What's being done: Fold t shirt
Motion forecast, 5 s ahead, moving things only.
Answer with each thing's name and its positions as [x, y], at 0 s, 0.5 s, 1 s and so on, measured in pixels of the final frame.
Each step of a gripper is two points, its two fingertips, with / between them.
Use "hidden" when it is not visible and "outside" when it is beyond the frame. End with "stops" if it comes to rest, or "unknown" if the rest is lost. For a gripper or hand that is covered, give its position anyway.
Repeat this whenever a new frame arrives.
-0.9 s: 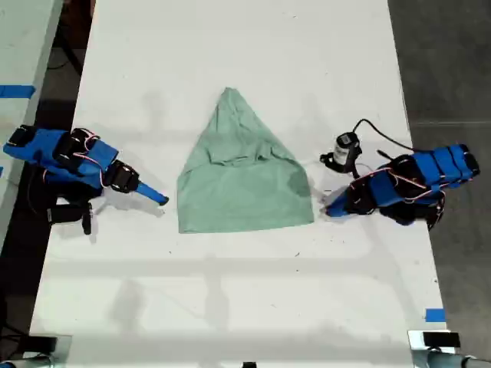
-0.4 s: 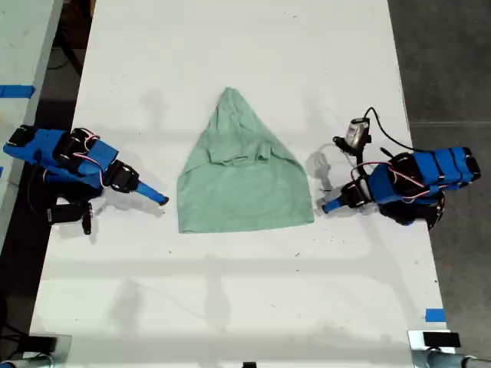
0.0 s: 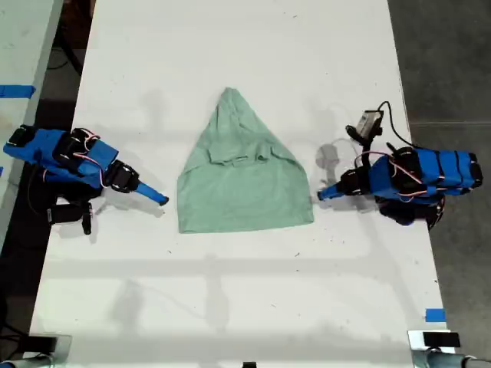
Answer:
robot's right gripper: [328, 198]/[322, 197] [334, 192]/[319, 190] [324, 185]/[308, 184] [308, 188]/[306, 188] [292, 180]/[290, 180] [260, 195]/[255, 196] [274, 190]/[257, 193] [316, 200]/[314, 201] [325, 209]/[322, 209] [327, 201]/[325, 201] [325, 194]/[323, 195]

